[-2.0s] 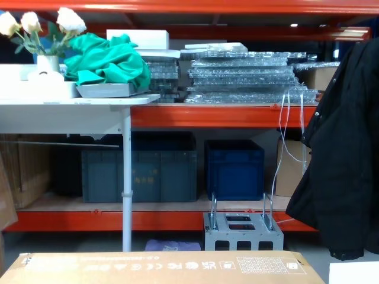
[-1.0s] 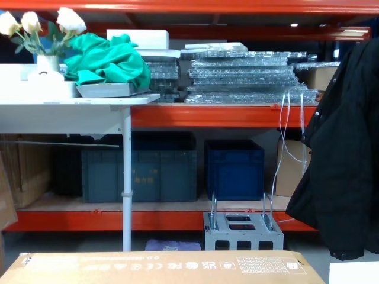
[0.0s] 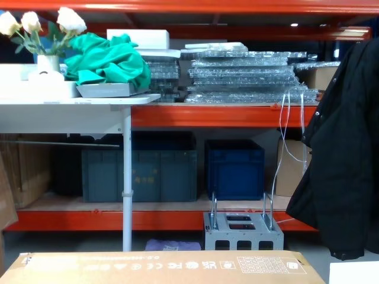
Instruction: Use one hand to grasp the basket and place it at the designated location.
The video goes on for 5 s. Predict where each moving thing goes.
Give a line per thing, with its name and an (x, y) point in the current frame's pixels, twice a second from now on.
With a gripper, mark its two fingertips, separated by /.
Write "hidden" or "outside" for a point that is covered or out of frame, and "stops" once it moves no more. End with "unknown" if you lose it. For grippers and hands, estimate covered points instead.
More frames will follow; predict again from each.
clear plastic basket with brown handle: hidden hidden hidden hidden hidden hidden (378, 172) (371, 170) (360, 177) (343, 188) (323, 195)

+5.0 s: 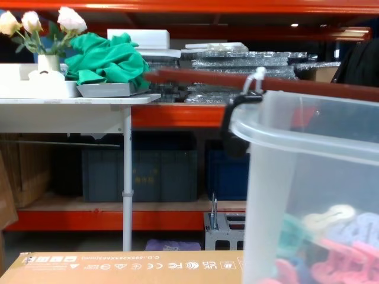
clear plastic basket with brown handle: (323, 195) (302, 216) (266, 237) (246, 257) (235, 267) (237, 272) (237, 274) (237, 277) (248, 279) (259, 280) (266, 280)
black robot gripper: outside outside (352, 199)/(364, 216) (325, 259)/(335, 277) (308, 283)/(320, 283) (302, 283)/(314, 283) (299, 283)/(315, 283) (297, 283)/(316, 283) (296, 280)/(335, 283) (301, 232)/(347, 283) (312, 169)/(359, 229)

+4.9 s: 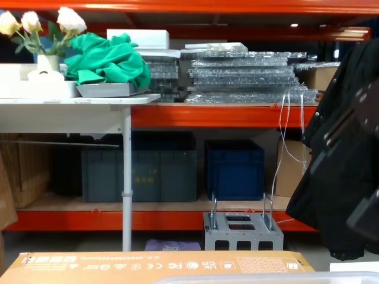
clear plastic basket with brown handle: (266, 280) (266, 280) (266, 280) (266, 280) (266, 280) (261, 280) (252, 280) (246, 276) (255, 272) stops
black robot gripper: (313, 172)/(360, 232) (310, 159)/(357, 220) (299, 195)/(343, 258) (301, 236)/(340, 281) (301, 265)/(340, 283) (300, 280)/(338, 283) (299, 283)/(326, 283) (302, 283)/(314, 283) (304, 278)/(313, 283) (305, 274)/(318, 283) (306, 269)/(323, 283)

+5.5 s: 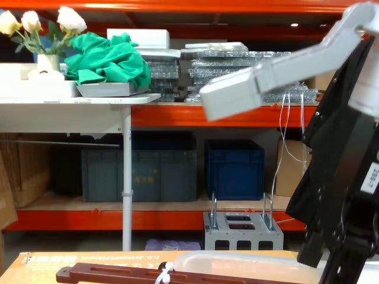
clear plastic basket with brown handle: (255, 273) (255, 273) (255, 273) (255, 272) (258, 270) (263, 262) (278, 248) (306, 222) (330, 200) (354, 190) (368, 185)
black robot gripper: (307, 264)/(329, 283) (308, 274)/(327, 283) (308, 283)/(326, 283) (310, 283)/(321, 283) (314, 283)/(323, 283) (316, 268)/(323, 278) (329, 235)/(334, 248) (358, 179)/(362, 190) (375, 151)/(378, 161) outside outside

